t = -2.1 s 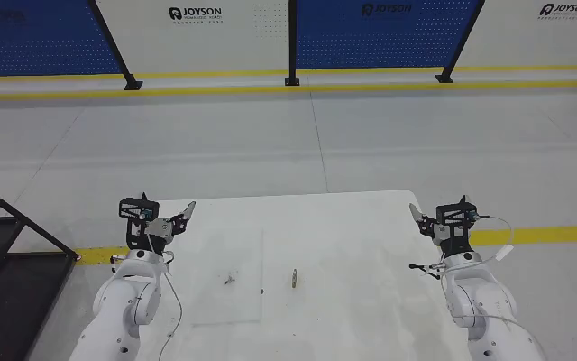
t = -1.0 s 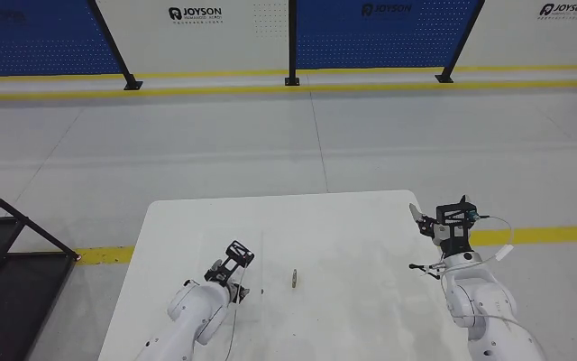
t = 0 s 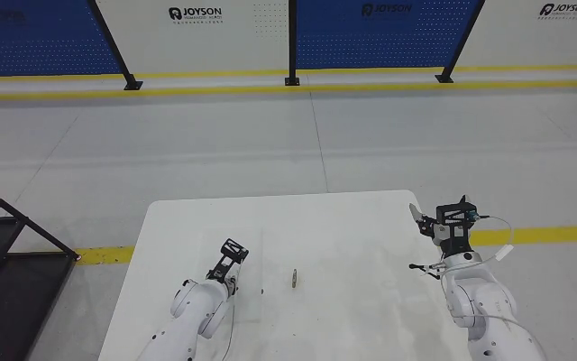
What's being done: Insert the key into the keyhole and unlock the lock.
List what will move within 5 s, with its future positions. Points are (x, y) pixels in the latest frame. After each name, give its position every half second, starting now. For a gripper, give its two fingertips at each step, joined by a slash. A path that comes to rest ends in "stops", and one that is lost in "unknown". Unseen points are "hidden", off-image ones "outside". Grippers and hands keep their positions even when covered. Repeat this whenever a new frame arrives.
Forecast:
brass padlock: (294, 279) (294, 279) (294, 279) (294, 279) (294, 279) (294, 279) (294, 279) (294, 279) (298, 267) (311, 258) (321, 253)
robot's left gripper: (217, 270)/(232, 279) (220, 273)/(226, 276) (224, 274)/(224, 274) (239, 261)/(239, 261) (227, 258)/(228, 258) stops
robot's right gripper: (403, 200)/(460, 192) (403, 200)/(460, 192) (403, 200)/(460, 192) (403, 200)/(460, 192) (374, 224)/(427, 209) (295, 296)/(332, 263) (280, 286)/(306, 264) (283, 275)/(297, 264) (288, 265)/(290, 265) (313, 244)/(314, 243) (313, 248)/(313, 247)

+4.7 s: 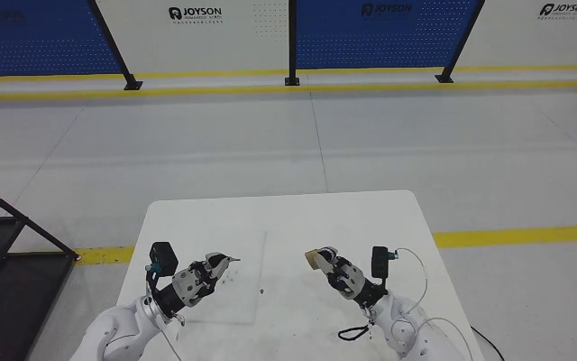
small silver key: (233, 259) (246, 257) (260, 255) (276, 252) (286, 248) (296, 244) (301, 242) stops
brass padlock: (318, 258) (323, 249) (326, 242) (321, 241) stops
robot's left gripper: (228, 258)/(228, 258) (241, 263)/(241, 264) (250, 250)/(250, 250) (270, 251)/(270, 252) (286, 245)/(286, 246) (291, 243)/(291, 243) stops
robot's right gripper: (312, 250)/(313, 249) (323, 240)/(323, 239) (325, 230)/(324, 230) (320, 231)/(319, 230) stops

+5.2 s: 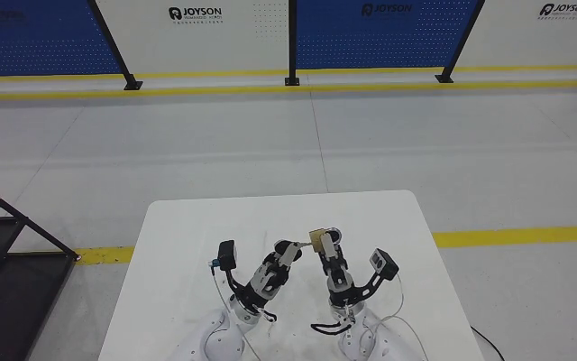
robot's right gripper: (322, 228)/(322, 228) (323, 228)/(323, 227) (331, 225)/(330, 224) (337, 224)/(337, 223) (331, 225)/(331, 224) (331, 225)/(331, 224) (331, 225)/(331, 224) (328, 223)/(328, 222) (321, 225)/(320, 225) stops

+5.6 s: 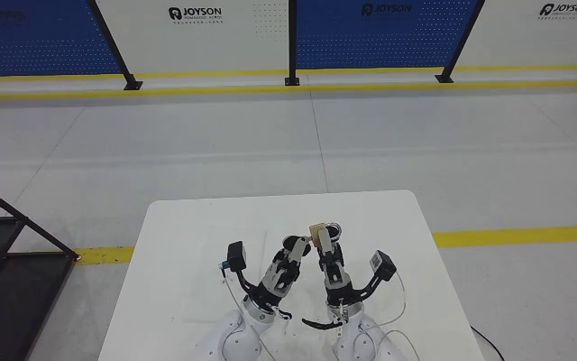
robot's left gripper: (303, 239)/(303, 239) (304, 239)/(304, 239) (309, 239)/(309, 240) (304, 234)/(312, 245) (294, 231)/(302, 245) (293, 237)/(297, 245) (299, 238)/(302, 244) stops

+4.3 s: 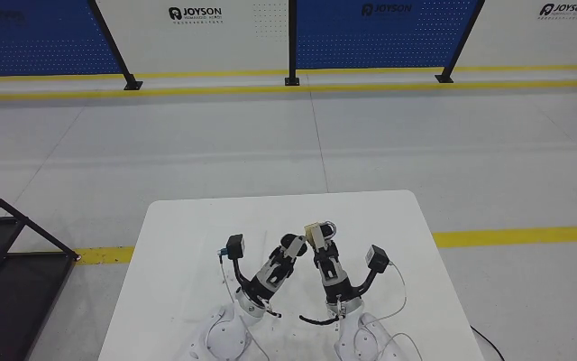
small silver key: (307, 236) (306, 237) (306, 238) (306, 239) (306, 240) (306, 241) (308, 244) (310, 245) (307, 244) (298, 245) (295, 246)
brass padlock: (318, 233) (317, 233) (317, 232) (317, 232) (317, 232) (317, 232) (317, 233) (318, 232) (315, 232) (306, 233) (302, 234)
robot's left gripper: (300, 238)/(300, 238) (298, 237)/(298, 238) (300, 239)/(301, 240) (301, 239)/(301, 239) (301, 241)/(302, 242) (303, 243)/(303, 244) (303, 245)/(303, 246) (287, 234)/(304, 250) (282, 243)/(288, 252) (288, 246)/(289, 253) (292, 247)/(293, 251)
robot's right gripper: (312, 221)/(312, 221) (312, 222)/(312, 221) (310, 222)/(310, 222) (310, 222)/(310, 222) (310, 222)/(310, 221) (310, 222)/(310, 221) (310, 221)/(310, 221) (311, 221)/(312, 221) (304, 219)/(305, 219) (297, 220)/(297, 220) (295, 221)/(296, 221)

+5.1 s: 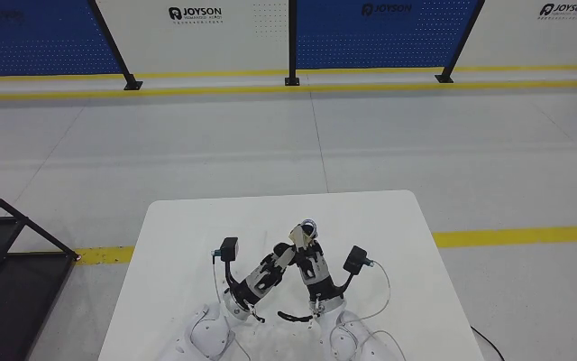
small silver key: (295, 246) (295, 246) (293, 245) (291, 244) (290, 243) (289, 243) (288, 243) (288, 243) (288, 243) (275, 254) (263, 265)
brass padlock: (302, 234) (302, 233) (300, 233) (298, 233) (297, 232) (296, 232) (296, 232) (296, 233) (296, 233) (280, 243) (265, 253)
robot's left gripper: (292, 247)/(293, 251) (293, 248)/(293, 248) (289, 246)/(289, 246) (287, 246)/(288, 246) (285, 242)/(286, 243) (285, 243)/(286, 243) (285, 244)/(285, 244) (285, 246)/(286, 246) (285, 247)/(285, 247) (255, 233)/(288, 265) (206, 237)/(225, 257)
robot's right gripper: (295, 222)/(295, 221) (294, 222)/(295, 221) (297, 224)/(301, 220) (299, 226)/(300, 225) (297, 226)/(298, 226) (296, 227)/(297, 226) (296, 227)/(296, 227) (297, 227)/(297, 227) (297, 227)/(298, 227) (298, 224)/(299, 224) (270, 238)/(271, 238)

